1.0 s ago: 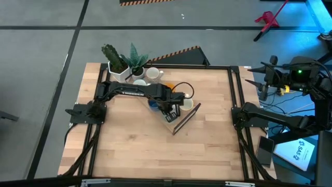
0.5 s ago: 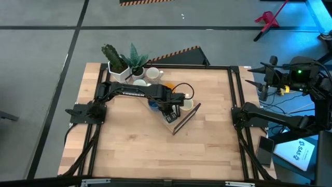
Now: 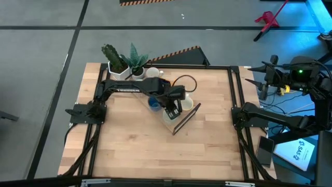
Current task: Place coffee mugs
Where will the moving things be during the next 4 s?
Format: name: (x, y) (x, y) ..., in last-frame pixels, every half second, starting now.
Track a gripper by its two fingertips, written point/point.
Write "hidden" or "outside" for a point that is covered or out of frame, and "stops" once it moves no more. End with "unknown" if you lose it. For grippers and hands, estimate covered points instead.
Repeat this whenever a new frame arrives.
robot's left gripper: (169, 107)/(171, 110) (170, 89)/(171, 94) (143, 86)/(143, 91) (129, 101)/(127, 105) (129, 107)/(128, 111) stops
robot's right gripper: (244, 79)/(247, 71) (243, 78)/(246, 69) (248, 92)/(251, 84) (226, 94)/(228, 87) (211, 99)/(212, 92) (210, 95)/(212, 89) stops

